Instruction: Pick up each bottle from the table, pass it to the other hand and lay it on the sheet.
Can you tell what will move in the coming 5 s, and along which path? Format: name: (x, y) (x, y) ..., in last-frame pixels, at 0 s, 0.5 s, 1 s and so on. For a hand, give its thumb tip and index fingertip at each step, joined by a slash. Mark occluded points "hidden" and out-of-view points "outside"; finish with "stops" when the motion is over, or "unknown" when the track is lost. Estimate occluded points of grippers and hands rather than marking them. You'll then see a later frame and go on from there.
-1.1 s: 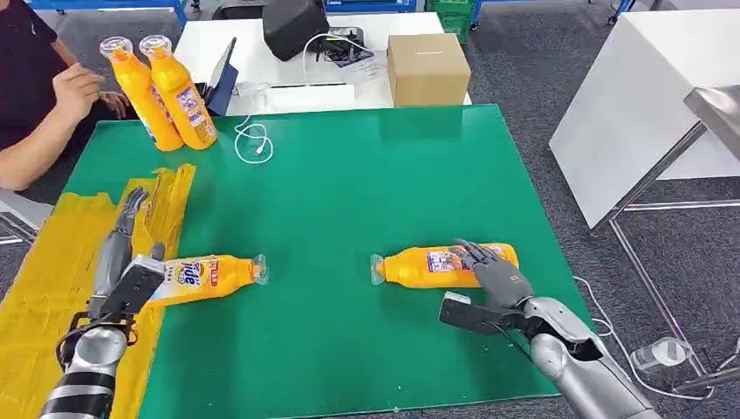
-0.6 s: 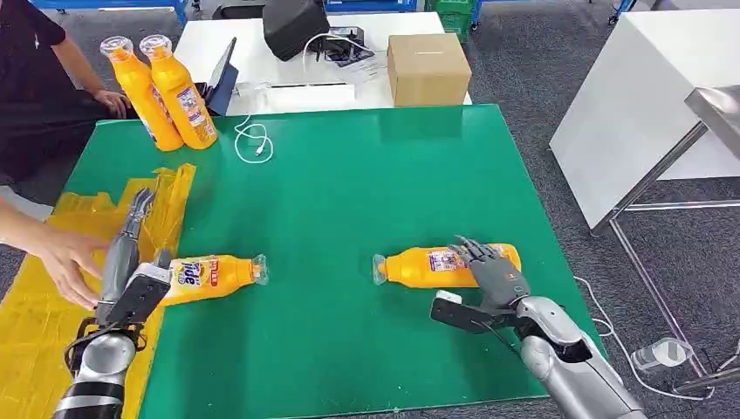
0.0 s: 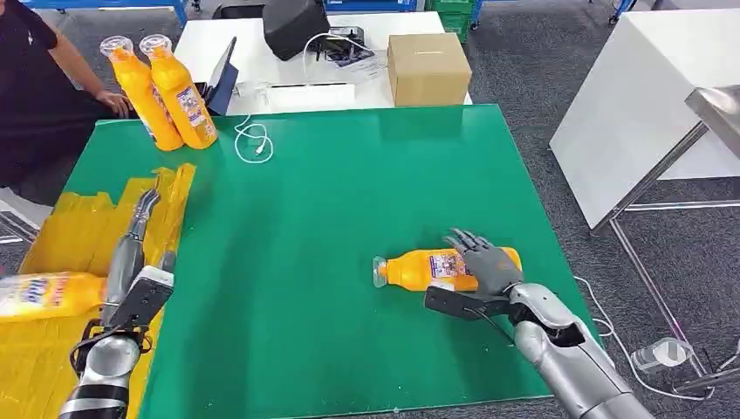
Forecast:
orange juice bottle: (451, 269) (457, 269) (444, 262) (383, 244) (322, 227) (273, 234) (216, 274) (200, 292) (195, 302) (191, 312) (192, 318)
orange juice bottle: (49, 295) (0, 228) (95, 111) (101, 108) (107, 106) stops
left robot hand: (171, 253)/(155, 189) (173, 250)/(161, 185) (178, 253)/(183, 199) (192, 273)/(206, 211) (206, 292)/(230, 223) (245, 299)/(237, 228) (244, 299)/(231, 229) (244, 306)/(229, 244) (246, 314)/(227, 261) (202, 341)/(217, 284) (198, 348)/(219, 294)
right robot hand: (445, 296)/(444, 237) (453, 292)/(461, 242) (451, 285)/(458, 245) (398, 276)/(401, 226) (346, 268)/(344, 206) (309, 274)/(303, 211) (259, 317)/(249, 247) (249, 331)/(233, 260) (250, 336)/(228, 264) (297, 366)/(282, 276) (315, 357)/(303, 263)
human hand on the left: outside outside (102, 139)/(119, 159) (86, 104)/(109, 113) (70, 68)/(99, 67) outside outside outside outside outside outside

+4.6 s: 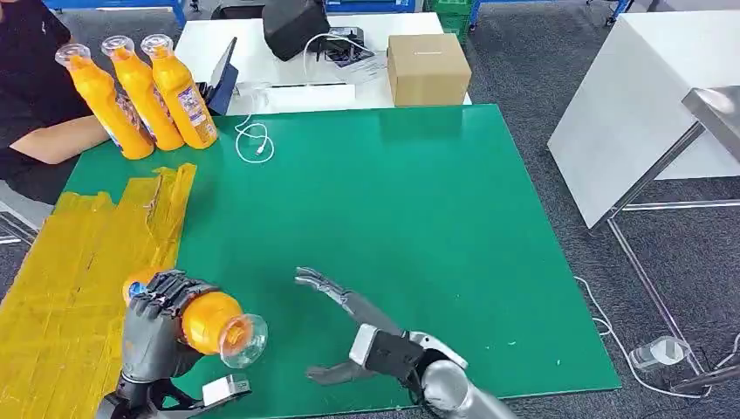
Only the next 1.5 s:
orange juice bottle: (191, 314) (193, 319) (185, 319) (139, 292)
left robot hand: (191, 347)/(215, 288) (200, 349)/(220, 295) (201, 344)/(215, 295) (163, 316)/(172, 265)
right robot hand: (309, 373)/(296, 279) (316, 353)/(304, 259) (322, 337)/(310, 243) (320, 336)/(305, 243)

